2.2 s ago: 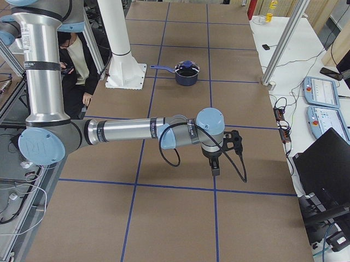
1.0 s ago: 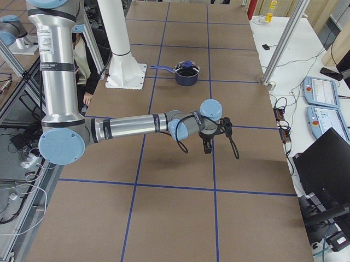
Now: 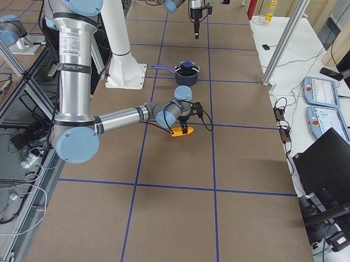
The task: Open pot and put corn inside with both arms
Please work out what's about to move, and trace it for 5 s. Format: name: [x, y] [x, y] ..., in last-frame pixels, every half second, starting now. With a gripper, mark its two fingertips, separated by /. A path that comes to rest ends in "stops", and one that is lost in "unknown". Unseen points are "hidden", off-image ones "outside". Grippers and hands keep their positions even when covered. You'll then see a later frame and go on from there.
yellow corn cob: [182, 132] [182, 132] [182, 132] [185, 128] [190, 124] [194, 120] [196, 119] [198, 117] stops
robot's left gripper: [196, 36]/[195, 39] [191, 45]/[191, 49] [189, 49]/[188, 53] [187, 51]/[186, 55] [186, 53]/[185, 58] [187, 58]/[186, 64] [189, 59]/[187, 65] [190, 59]/[188, 66] [191, 60]/[189, 67] stops
robot's right gripper: [181, 119]/[184, 132] [177, 124]/[181, 136] [177, 125]/[180, 137] [178, 125]/[181, 134] [182, 127]/[184, 132] [193, 117]/[194, 123] [195, 114]/[197, 120] stops

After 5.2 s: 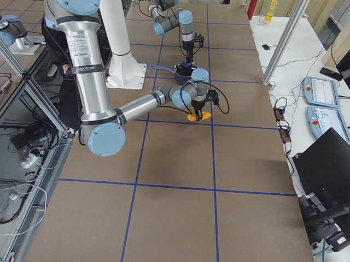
yellow corn cob: [199, 116] [199, 116] [199, 117] [199, 117] [199, 117] [200, 117] [200, 117] [200, 116] [200, 115] [202, 103] [202, 92]
glass lid with blue knob: [187, 68] [187, 68] [187, 68] [187, 68] [187, 68] [187, 68] [187, 67] [186, 66] [186, 64] [189, 50] [192, 41]
robot's left gripper: [190, 62]/[189, 67] [190, 61]/[189, 67] [190, 61]/[189, 67] [189, 61]/[187, 68] [188, 62]/[186, 68] [187, 61]/[185, 67] [187, 62]/[185, 67] [187, 62]/[186, 67] [186, 58]/[184, 63] [187, 43]/[184, 47] [195, 33]/[191, 37]
robot's right gripper: [196, 114]/[198, 120] [196, 115]/[197, 120] [196, 115]/[197, 120] [196, 115]/[198, 120] [197, 115]/[198, 121] [197, 115]/[198, 121] [197, 115]/[198, 121] [197, 115]/[198, 121] [197, 114]/[199, 119] [201, 105]/[202, 111] [200, 86]/[200, 90]

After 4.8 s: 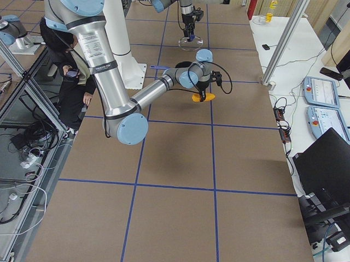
yellow corn cob: [203, 97] [200, 86] [197, 75] [194, 63] [188, 69] [187, 71] stops
glass lid with blue knob: [191, 43] [193, 38] [194, 34] [196, 30] [194, 31] [195, 31] [196, 32] [196, 32] stops
robot's left gripper: [191, 37]/[188, 41] [198, 31]/[194, 35] [199, 28]/[195, 31] [196, 26]/[192, 28] [195, 25]/[191, 27] [195, 25]/[191, 27] [195, 26]/[192, 28] [196, 27]/[192, 29] [197, 28]/[194, 30] stops
robot's right gripper: [201, 96]/[201, 101] [198, 76]/[198, 80] [196, 65]/[196, 69] [192, 62]/[192, 66] [186, 69]/[186, 73] [186, 66]/[186, 73] [194, 62]/[193, 71] [196, 61]/[196, 70] stops

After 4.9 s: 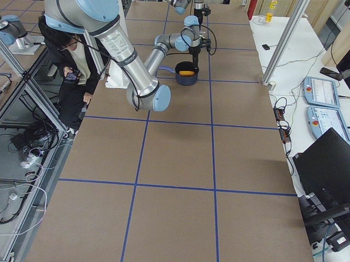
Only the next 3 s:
robot's left gripper: [197, 29]/[194, 31] [198, 29]/[195, 32] [199, 29]/[195, 32] [204, 22]/[199, 24] [209, 10]/[205, 12] outside outside
robot's right gripper: [196, 61]/[196, 70] [197, 61]/[197, 70] [198, 61]/[198, 70] [209, 68]/[211, 77] [224, 95]/[228, 107] [225, 126]/[230, 141] [215, 146]/[219, 164]

